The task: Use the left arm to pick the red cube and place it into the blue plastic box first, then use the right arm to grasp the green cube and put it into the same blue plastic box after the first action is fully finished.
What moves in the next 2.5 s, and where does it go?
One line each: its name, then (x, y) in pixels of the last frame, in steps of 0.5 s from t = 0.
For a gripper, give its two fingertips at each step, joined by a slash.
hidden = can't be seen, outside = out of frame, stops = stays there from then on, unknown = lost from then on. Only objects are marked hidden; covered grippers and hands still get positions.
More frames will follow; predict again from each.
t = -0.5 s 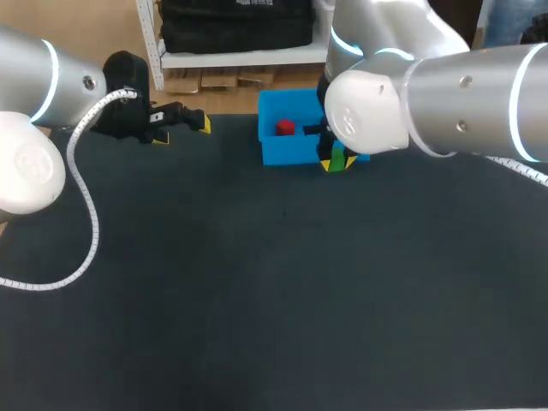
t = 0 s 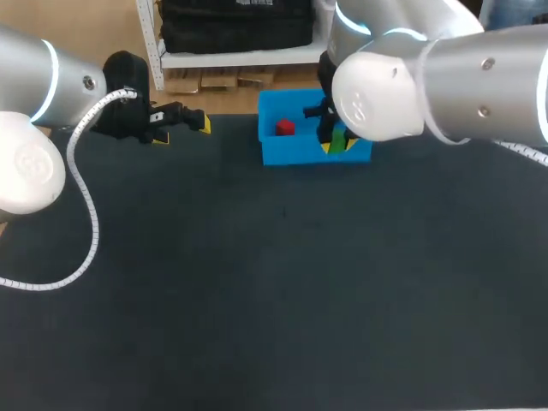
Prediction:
green cube: (338, 141) (339, 118) (337, 98) (333, 80) (329, 62) (330, 59)
robot's right gripper: (328, 151)/(344, 148) (328, 127)/(344, 124) (330, 100)/(346, 97) (324, 85)/(340, 82) (320, 69)/(335, 65) (319, 64)/(334, 61)

